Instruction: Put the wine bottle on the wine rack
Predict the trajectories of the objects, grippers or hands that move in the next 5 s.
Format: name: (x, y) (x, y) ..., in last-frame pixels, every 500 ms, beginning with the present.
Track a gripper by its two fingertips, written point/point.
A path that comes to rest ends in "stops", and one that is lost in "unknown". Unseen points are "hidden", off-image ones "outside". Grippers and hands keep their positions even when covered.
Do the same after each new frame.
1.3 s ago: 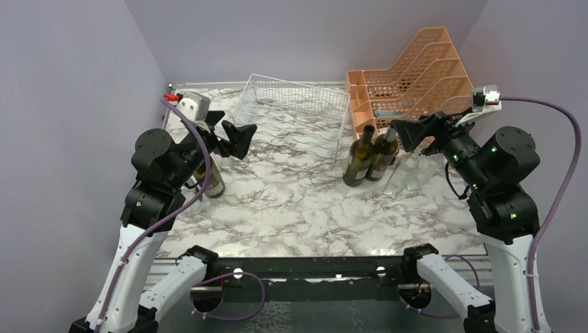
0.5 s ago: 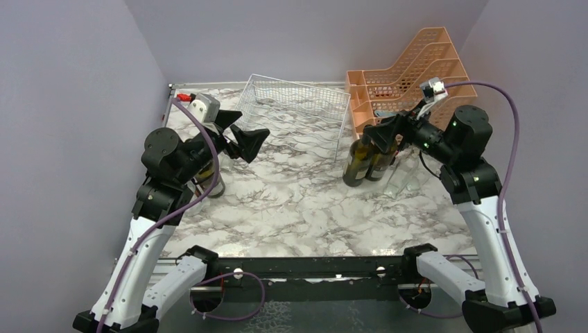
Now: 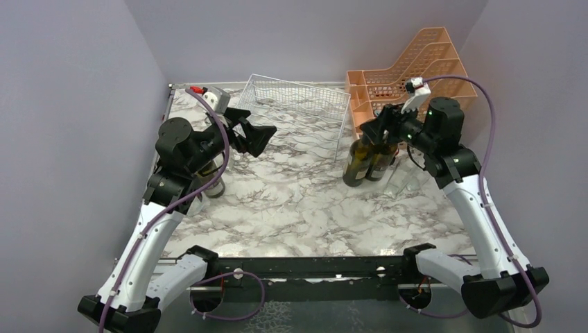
green wine bottle with black neck: (359, 158) (354, 163) (348, 168) (341, 173) (331, 176) (325, 178) (322, 176) (319, 172) (319, 161) (323, 148) (326, 135)
robot's left gripper: (251, 111)/(275, 126) (252, 114)/(276, 131) (256, 112)/(279, 128) (297, 144)/(314, 161) (312, 166)/(325, 187) (319, 166)/(329, 189) (325, 172)/(330, 199) (325, 174)/(330, 196) (324, 143)/(328, 168) (335, 120)/(328, 140) (337, 122)/(326, 140)
robot's right gripper: (361, 126)/(376, 122) (352, 131)/(367, 128) (357, 135)/(364, 133) (345, 144)/(352, 141) (340, 146)/(345, 143) (336, 147)/(340, 143) (332, 154)/(334, 148) (331, 157)/(336, 145) (346, 143)/(359, 131) (348, 157)/(363, 144) (343, 169)/(354, 161)

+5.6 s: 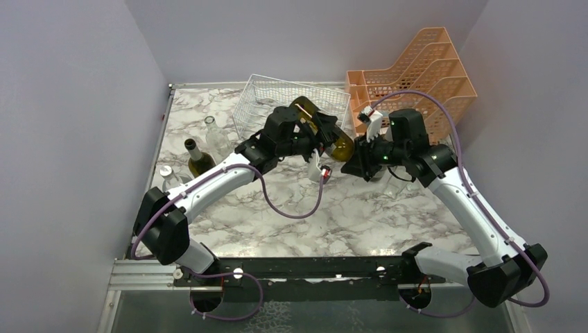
green wine bottle with black neck: (326, 132) (338, 121) (322, 148) (313, 166) (318, 165) (327, 158) (331, 153) (333, 147) (333, 144) (328, 140) (331, 135)
robot's left gripper: (337, 120)/(327, 137) (327, 110)/(327, 137) (276, 90)/(305, 113) (272, 112)/(301, 127) (270, 119)/(299, 133) stops
robot's right gripper: (342, 169)/(347, 166) (350, 161)/(356, 159) (343, 171)/(348, 168) (326, 201)/(331, 198) (330, 194)/(335, 192) (329, 188)/(336, 189) (326, 180)/(332, 181) (329, 176)/(336, 177) (333, 173)/(340, 172) (332, 168)/(338, 166) (330, 160)/(336, 159)

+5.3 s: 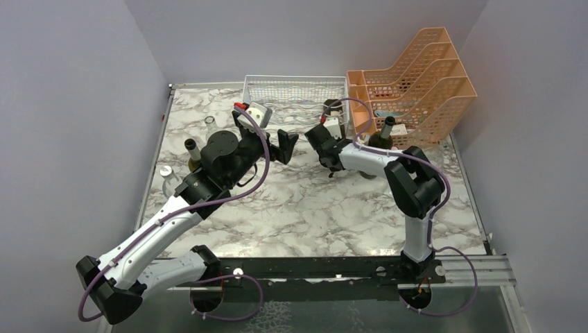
wine bottle with brown label: (377, 152) (377, 152) (377, 152) (377, 152) (377, 152) (377, 152) (375, 157) (372, 166) (369, 172) (362, 174) (355, 173)
robot's left gripper: (269, 120)/(297, 134) (269, 120)/(298, 134) (269, 121)/(298, 135) (269, 121)/(297, 135) (269, 121)/(297, 135) (270, 122)/(298, 136) (277, 124)/(304, 139) (322, 153)/(339, 173) (349, 165)/(362, 188) (360, 166)/(370, 190) (357, 165)/(364, 189)
robot's right gripper: (335, 157)/(341, 156) (334, 152)/(342, 151) (324, 144)/(340, 141) (325, 125)/(343, 123) (358, 103)/(382, 103) (380, 112)/(401, 115) (383, 126)/(392, 127) (377, 136)/(386, 136) (382, 139)/(390, 139) (372, 145)/(380, 144) (364, 151)/(380, 147)

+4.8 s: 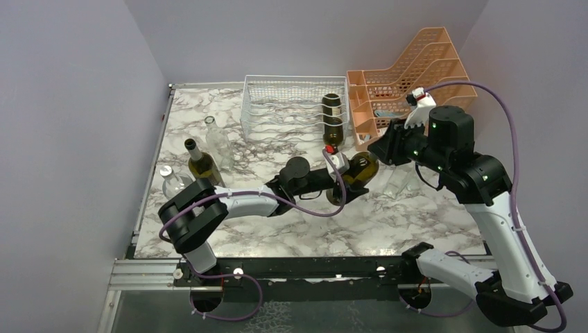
wine bottle with brown label: (356, 175) (353, 170) (348, 156) (343, 142) (343, 137) (346, 133) (364, 118) (350, 126) (334, 139) (312, 158) (311, 163)
robot's left gripper: (360, 166)/(369, 188) (355, 154)/(359, 180) (352, 125)/(352, 145) (356, 126)/(350, 143) (356, 126)/(348, 143) (354, 123)/(347, 140) (350, 112)/(348, 137) (295, 101)/(322, 123) (271, 114)/(301, 131) (264, 118)/(295, 135) (264, 118)/(295, 136)
robot's right gripper: (370, 146)/(377, 145) (361, 154)/(378, 149) (365, 157)/(383, 150) (356, 170)/(370, 163) (355, 176)/(365, 172) (358, 174)/(364, 171) (368, 159)/(375, 158) (360, 162)/(367, 161) (343, 176)/(349, 174) (325, 191)/(331, 189) (321, 195)/(327, 193)

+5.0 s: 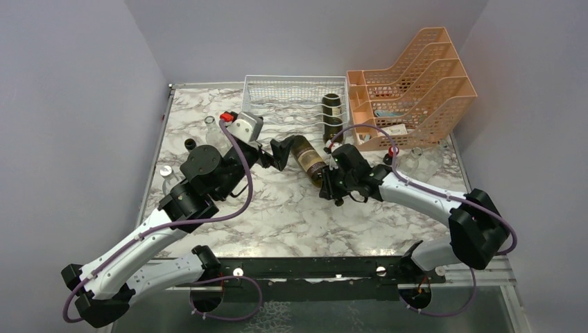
wine bottle with brown label: (311, 163) (312, 154) (311, 145) (309, 134) (307, 123) stops
robot's left gripper: (264, 118)/(295, 136) (264, 118)/(295, 136) (265, 119)/(295, 137) (265, 122)/(295, 140) (267, 123)/(296, 141) (267, 122)/(297, 141) (268, 122)/(297, 141) (265, 119)/(295, 138) (235, 103)/(271, 118) (186, 89)/(227, 96) (165, 95)/(208, 99)
robot's right gripper: (321, 195)/(327, 193) (318, 185)/(325, 184) (313, 176)/(320, 175) (304, 160)/(311, 160) (302, 148)/(309, 149) (305, 147)/(312, 148) (300, 142)/(315, 142) (301, 125)/(319, 126) (273, 146)/(287, 139) (209, 167)/(220, 151) (185, 158)/(194, 145)

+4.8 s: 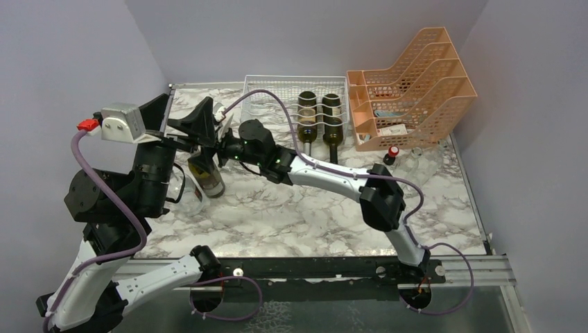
olive wine bottle with silver neck: (205, 171) (205, 174) (227, 180) (272, 183) (306, 190) (325, 188) (322, 176) (316, 177) (315, 181) (318, 170) (321, 155)
robot's left gripper: (169, 93)/(211, 97) (162, 99)/(205, 102) (166, 102)/(208, 106) (204, 115)/(241, 124) (259, 149)/(287, 162) (298, 180)/(314, 202) (310, 167)/(324, 193) (317, 171)/(324, 199) (321, 179)/(323, 204) (319, 167)/(325, 192) (319, 137)/(326, 161)
robot's right gripper: (188, 161)/(200, 144) (185, 154)/(189, 148) (206, 161)/(210, 154) (256, 158)/(263, 152) (308, 162)/(315, 158) (320, 155)/(328, 152) (314, 146)/(321, 141) (316, 156)/(321, 149) (314, 162)/(319, 155) (316, 174)/(329, 150) (345, 161)/(363, 141)

